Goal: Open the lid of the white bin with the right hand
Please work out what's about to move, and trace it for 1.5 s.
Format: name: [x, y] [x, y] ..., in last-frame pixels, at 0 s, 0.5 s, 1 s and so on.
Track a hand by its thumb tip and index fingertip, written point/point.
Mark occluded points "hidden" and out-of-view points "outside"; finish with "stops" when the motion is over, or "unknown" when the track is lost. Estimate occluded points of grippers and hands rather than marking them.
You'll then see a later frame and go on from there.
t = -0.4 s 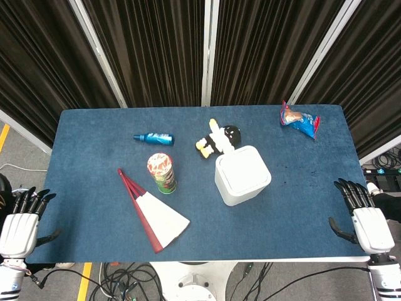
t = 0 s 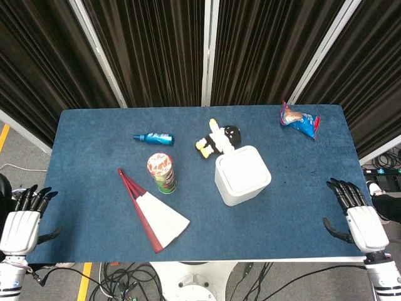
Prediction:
right robot hand: [325, 218]/[326, 182] [284, 206]/[272, 175] [258, 201]/[246, 180] [260, 192]/[249, 165]

